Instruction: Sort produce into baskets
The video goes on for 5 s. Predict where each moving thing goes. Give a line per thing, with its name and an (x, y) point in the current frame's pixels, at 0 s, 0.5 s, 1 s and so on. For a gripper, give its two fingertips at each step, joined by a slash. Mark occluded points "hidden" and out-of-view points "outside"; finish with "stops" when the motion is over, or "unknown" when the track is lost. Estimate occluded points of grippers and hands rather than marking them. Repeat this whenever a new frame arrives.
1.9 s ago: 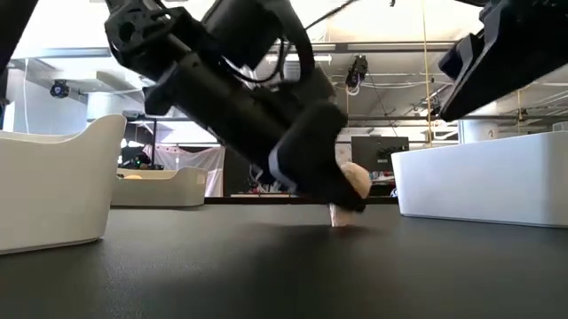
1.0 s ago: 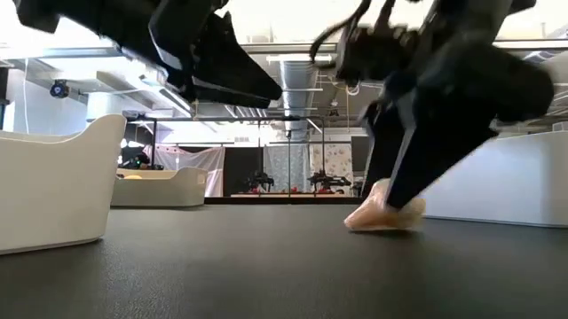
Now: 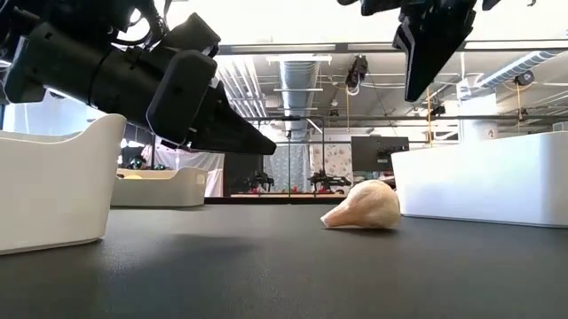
beige garlic bulb: (366, 206) (366, 207) (367, 201) (379, 163) (437, 103) hidden hidden hidden hidden hidden hidden
white basket with curved rim: (53, 188) (53, 188) (53, 188) (53, 188) (53, 188) (53, 188) (53, 188) (48, 185) (24, 170) (14, 164) (14, 164)
left gripper: (275, 148)/(271, 151) (277, 147)/(272, 150) (275, 149)/(271, 152) (274, 150)/(270, 153) (273, 150)/(269, 153) (239, 135)/(233, 136) (99, 127)/(91, 127) (75, 144)/(68, 144) (43, 149)/(47, 153) (25, 151)/(33, 156) (21, 151)/(28, 156)
right gripper: (412, 102)/(406, 98) (372, 159)/(364, 153) (383, 213)/(370, 201) (397, 179)/(389, 168) (469, 124)/(462, 119) (519, 155)/(507, 152) (436, 99)/(430, 96) (253, 90)/(249, 86) (114, 122)/(109, 107) (43, 156)/(37, 144) (63, 185)/(58, 179)

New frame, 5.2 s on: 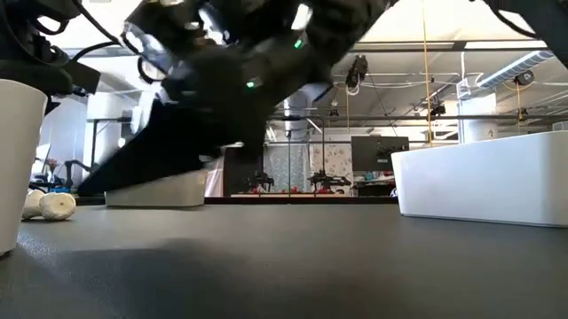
white garlic bulb: (58, 206) (58, 206) (58, 206) (56, 206) (120, 188) (217, 189) (252, 201) (262, 208) (262, 208) (257, 209) (302, 183)
white garlic bulb: (32, 205) (32, 205) (32, 205) (25, 205) (20, 206) stops
white basket with curved rim: (14, 164) (7, 148) (3, 137) (3, 137) (3, 139) stops
left gripper: (21, 151)/(28, 156) (37, 174)/(39, 174) (58, 191)/(56, 188) (53, 213)/(53, 208) (121, 200)/(124, 196) (220, 206)/(218, 201) (249, 216)/(246, 209) (254, 224)/(250, 211) (256, 224)/(254, 207) (258, 223)/(252, 210) (259, 223)/(254, 213)
right gripper: (83, 195)/(78, 190) (102, 202)/(96, 197) (136, 224)/(128, 217) (152, 234)/(145, 227) (217, 221)/(210, 216) (314, 205)/(307, 200) (299, 193)/(292, 188) (257, 179)/(249, 173) (259, 197)/(254, 190) (250, 204)/(250, 199) (294, 181)/(296, 176)

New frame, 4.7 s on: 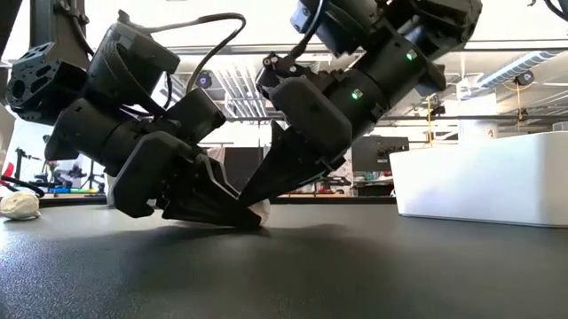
white garlic bulb: (255, 209) (343, 161) (425, 134) hidden hidden hidden hidden hidden hidden hidden hidden
white garlic bulb: (20, 206) (20, 206) (20, 206) (20, 206) (20, 206) (46, 199) (85, 188) (152, 188) (249, 200) (342, 208) (379, 166)
left gripper: (259, 223)/(251, 212) (259, 223)/(257, 214) (258, 223)/(261, 215) (250, 183)/(253, 177) (124, 170)/(127, 164) (80, 178)/(84, 170) (97, 188)/(101, 179) (154, 201)/(155, 191) (257, 218)/(249, 207) (346, 232)/(331, 220) (246, 213)/(246, 202)
right gripper: (243, 206)/(246, 200) (338, 160)/(340, 155) (424, 137)/(425, 132) (455, 138)/(453, 133) (414, 93)/(409, 89) (390, 87)/(385, 84) (386, 106)/(382, 102) (380, 138)/(374, 131) (372, 186)/(360, 172) (366, 228)/(350, 208) (396, 181)/(386, 166)

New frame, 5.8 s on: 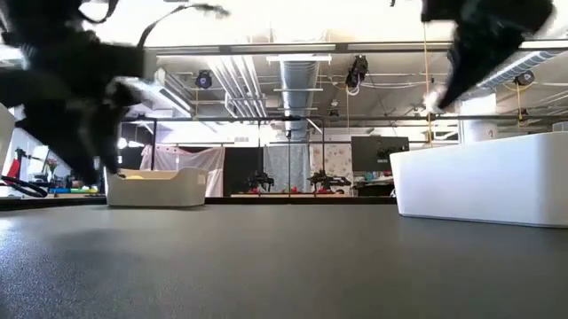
white basket with curved rim: (4, 142) (4, 142) (3, 142) hidden hidden hidden hidden (12, 170) (6, 159) stops
left gripper: (91, 185)/(116, 173) (0, 211)/(33, 201) (6, 184)/(57, 189) (0, 149)/(22, 163) (0, 78)/(3, 88) outside outside outside outside outside outside
right gripper: (441, 108)/(440, 101) (459, 133)/(455, 129) (438, 113)/(432, 113) (436, 114)/(431, 110) (431, 110)/(425, 106) (415, 99)/(410, 95) (396, 86)/(391, 82) (391, 97)/(387, 92) (400, 112)/(396, 108) (379, 93)/(375, 89) (385, 118)/(381, 113)

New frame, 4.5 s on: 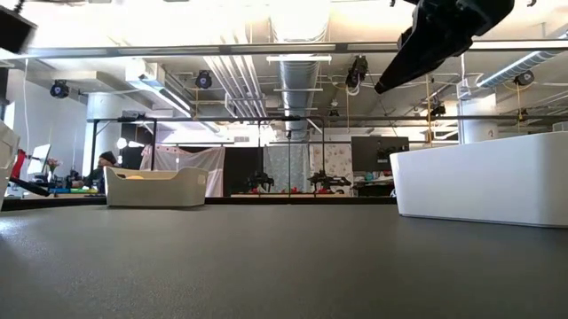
white basket with curved rim: (6, 159) (6, 155) (6, 151) stops
white rectangular basket: (485, 180) (485, 180) (485, 180) (489, 180) (500, 181) (511, 182) stops
left gripper: outside outside outside (89, 93)/(93, 89) (135, 71)/(136, 69) (181, 49)/(178, 50) (170, 81)/(167, 83) (153, 98)/(150, 100) stops
right gripper: (379, 93)/(375, 89) (385, 118)/(381, 113) (392, 143)/(388, 138) (393, 152)/(388, 146) (384, 136)/(379, 131) (376, 119)/(371, 116) (403, 85)/(399, 80) (452, 62)/(448, 58) (458, 69)/(455, 64) (454, 82)/(451, 77) (450, 96)/(447, 90)

